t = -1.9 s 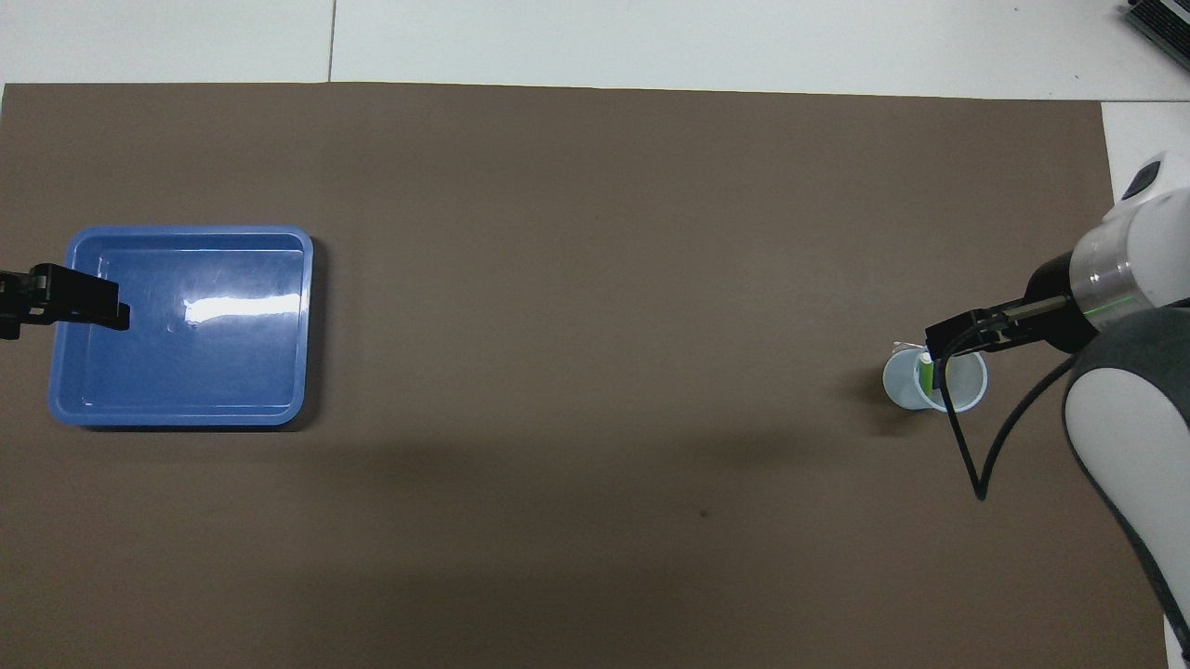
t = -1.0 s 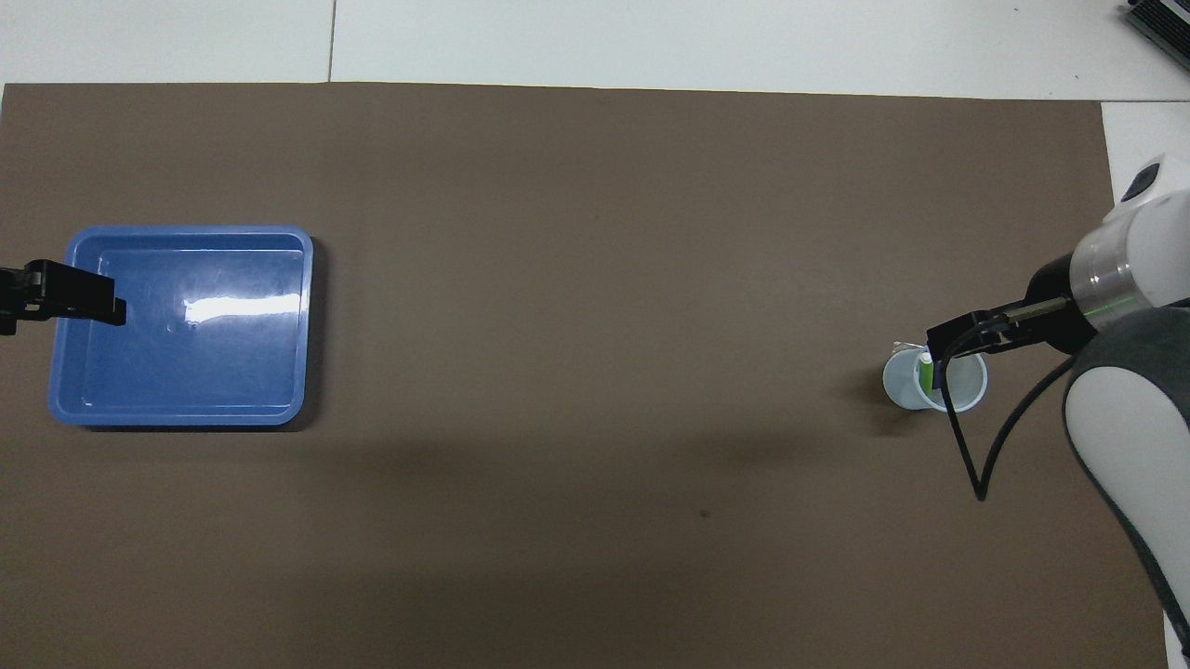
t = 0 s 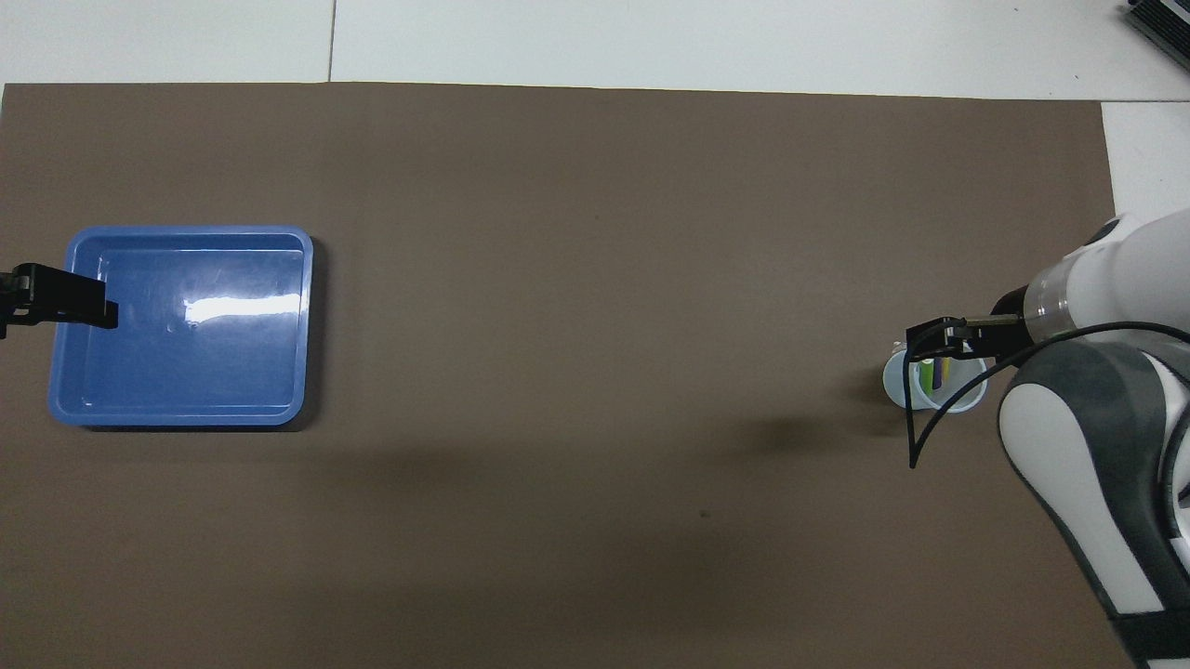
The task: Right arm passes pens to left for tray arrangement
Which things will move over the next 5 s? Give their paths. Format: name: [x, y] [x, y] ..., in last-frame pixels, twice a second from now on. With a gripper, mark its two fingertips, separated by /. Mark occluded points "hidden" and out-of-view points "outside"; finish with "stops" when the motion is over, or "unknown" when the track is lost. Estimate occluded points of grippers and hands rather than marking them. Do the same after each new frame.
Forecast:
green pen: [926, 374] [926, 374] [926, 374] [926, 374] [926, 374] [926, 374] [926, 374] [929, 372] [936, 365] [907, 366] [781, 330]
robot's left gripper: [104, 315]/outside [143, 372]/[43, 386] [160, 385]/[60, 413] [176, 389]/[77, 418] [195, 372]/[108, 422] [266, 369]/[207, 436] [349, 338]/[321, 424] [420, 350]/[404, 437] [409, 363]/[388, 451] [413, 347]/[395, 432] [418, 280]/[422, 369]
robot's right gripper: [995, 354]/[914, 352] [978, 375]/[905, 352] [956, 379]/[898, 357] [936, 373]/[906, 361] [933, 371]/[903, 359] [935, 369]/[906, 358] [939, 370]/[909, 358] [937, 371]/[921, 365] [970, 368]/[954, 363] [978, 365]/[961, 361] [813, 329]/[800, 323]

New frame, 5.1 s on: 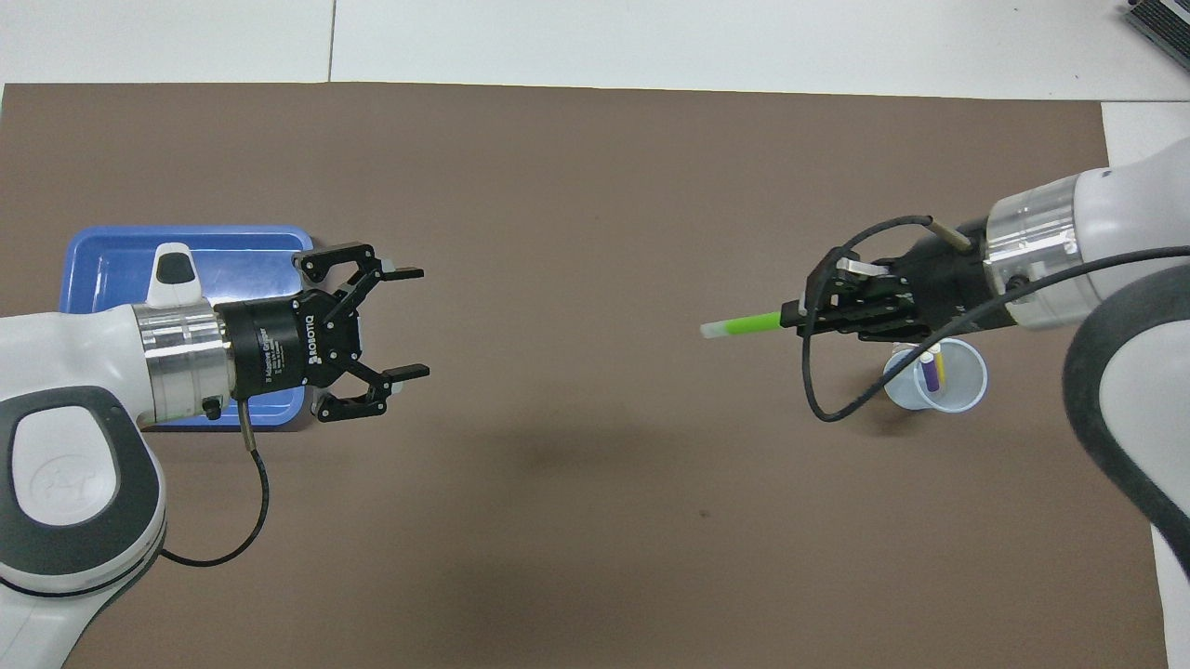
green pen: [759, 323] [599, 323] [530, 324] [516, 331] [513, 333] [496, 344] [494, 347] [476, 374] [388, 399] [267, 408] [218, 394]
robot's left gripper: [415, 268]/[423, 359] [446, 249]/[460, 341] [485, 269]/[495, 361] [516, 291]/[521, 372] [520, 307]/[521, 372] [508, 328]/[508, 345] [507, 329]/[507, 346] [495, 354]/[492, 370] [401, 384]/[392, 397] [281, 405]/[267, 411] [231, 396]/[216, 398]
robot's right gripper: [787, 322]/[774, 315] [614, 334]/[601, 325] [541, 348]/[528, 339] [536, 348]/[523, 339] [536, 347]/[523, 339] [528, 357]/[515, 348] [528, 357]/[515, 348] [565, 355]/[519, 322] [701, 376]/[636, 332] [849, 384]/[772, 362] [957, 399]/[882, 375]

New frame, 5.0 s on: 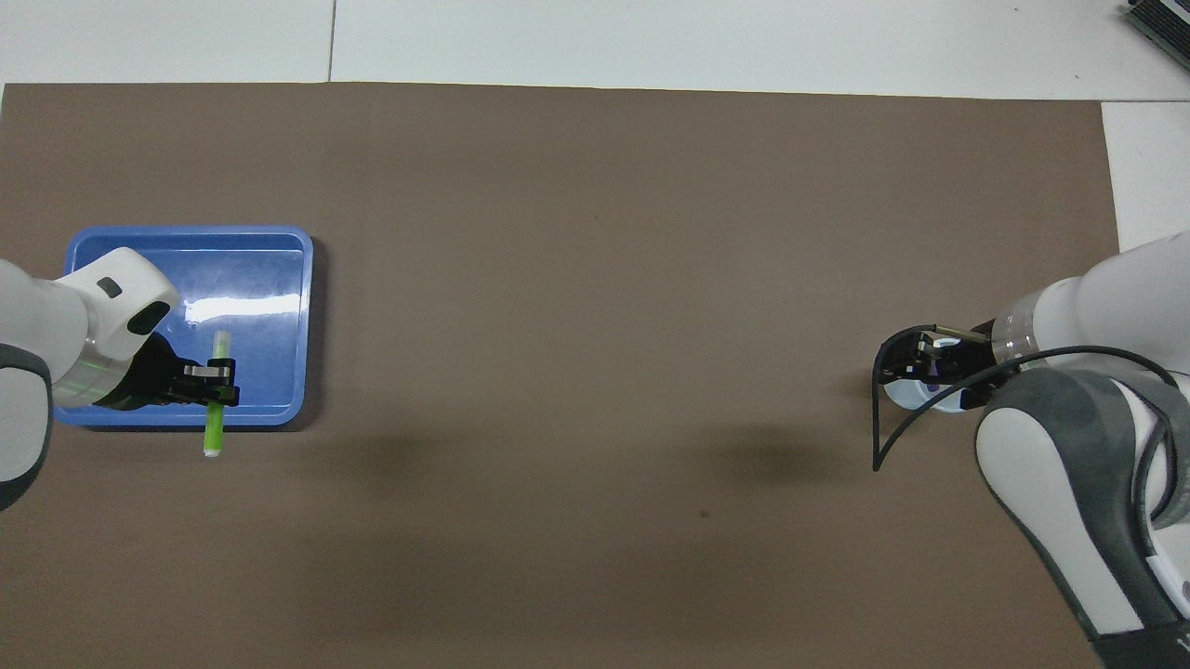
green pen: [218, 394] [217, 365] [231, 348] [247, 339] stops
robot's left gripper: [231, 395]/[216, 397] [227, 366]/[214, 367] [243, 349]/[231, 350] [257, 339]/[246, 339] [258, 335]/[244, 335] [270, 332]/[231, 333] [269, 324]/[220, 327] [245, 305]/[186, 313] [235, 289]/[174, 314] [250, 242]/[208, 302] [303, 197]/[296, 276]
robot's right gripper: [959, 399]/[883, 375] [1013, 357]/[938, 378] [995, 337]/[954, 380] [944, 315]/[936, 375] [907, 319]/[923, 376] [893, 333]/[918, 380] [898, 344]/[927, 390] [905, 346]/[936, 391] [909, 352]/[932, 385] stops

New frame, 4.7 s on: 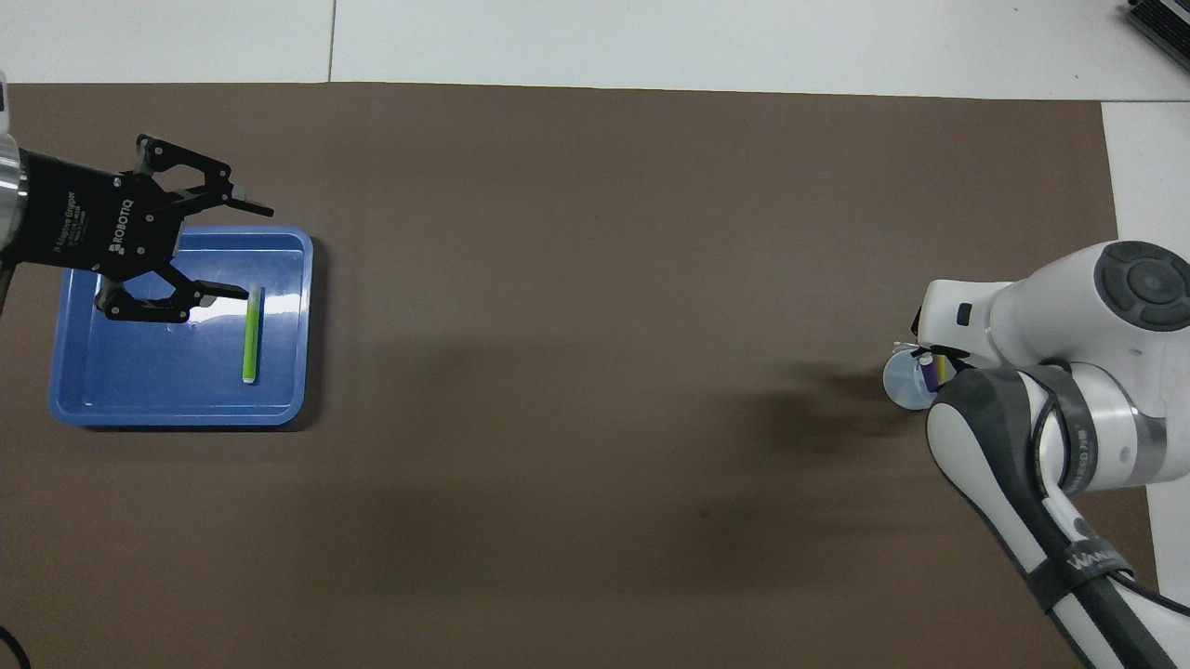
robot's left gripper: [262, 212]/[239, 288] [341, 208]/[340, 286] [388, 214]/[389, 295] [400, 216]/[401, 303] [395, 211]/[398, 303] [393, 208]/[396, 305] [391, 207]/[394, 304] [376, 202]/[380, 299] stops
robot's right gripper: [918, 352]/[941, 385] [918, 352]/[941, 385] [917, 350]/[943, 387] [917, 350]/[943, 387] [930, 368]/[936, 378] [940, 373]/[943, 377] [934, 363]/[950, 399] [914, 366]/[929, 403] stops

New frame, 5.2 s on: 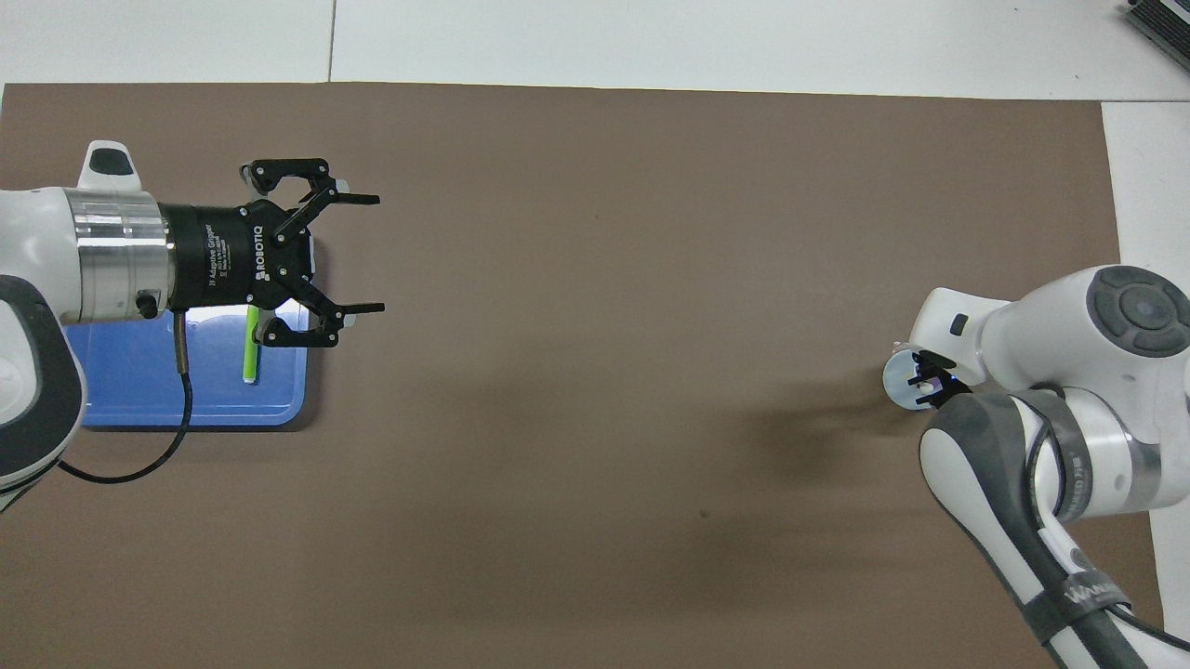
purple pen: [928, 388] [930, 388] [938, 387] [948, 378] [949, 352] [836, 366] [669, 355] [545, 354] [499, 358] stops
robot's left gripper: [370, 201]/[376, 299] [369, 200]/[375, 299] [369, 201]/[375, 299] [369, 200]/[375, 299] [363, 195]/[377, 294] [353, 192]/[373, 290] [370, 201]/[392, 300] [410, 268]/[425, 370] [425, 300]/[441, 399] [452, 311]/[472, 406] [477, 316]/[501, 407]
robot's right gripper: [915, 381]/[923, 398] [919, 382]/[925, 395] [931, 381]/[937, 394] [945, 371]/[947, 387] [952, 320]/[947, 336] [853, 336]/[842, 347] [690, 322]/[676, 321] [572, 336]/[559, 330] [547, 346]/[534, 339] stops

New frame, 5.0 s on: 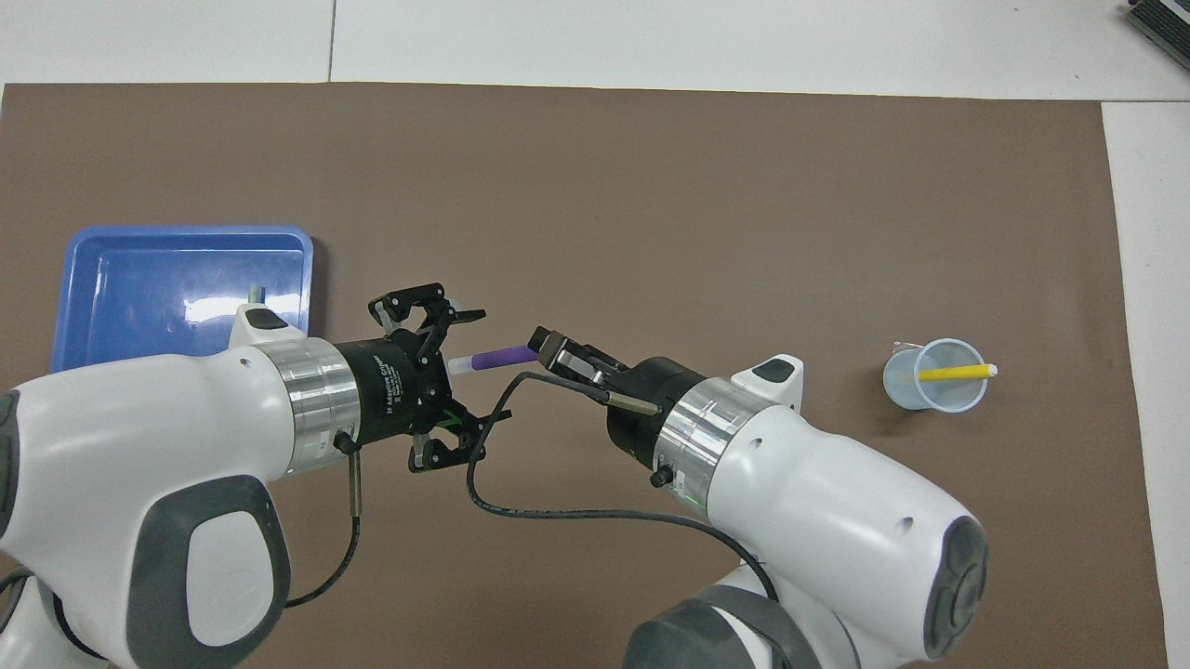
purple pen: [500, 357] [502, 359] [502, 359] [502, 359] [502, 359] [502, 359] [502, 359] [505, 362] [498, 362] [491, 365] [426, 407]
robot's left gripper: [477, 316]/[501, 407] [480, 306]/[508, 397] [484, 307]/[512, 396] [505, 308]/[532, 395] [505, 308]/[532, 395] [513, 319]/[533, 385] [507, 321]/[526, 387] [513, 346]/[517, 365] [505, 348]/[509, 366] [501, 350]/[504, 368] [412, 396]/[403, 410]
robot's right gripper: [548, 346]/[536, 339] [549, 348]/[537, 341] [550, 347]/[537, 341] [550, 347]/[537, 340] [550, 347]/[538, 340] [550, 347]/[538, 340] [551, 347]/[538, 340] [548, 349]/[536, 342] [542, 349]/[529, 342] [594, 365]/[534, 335] [739, 382]/[669, 365]

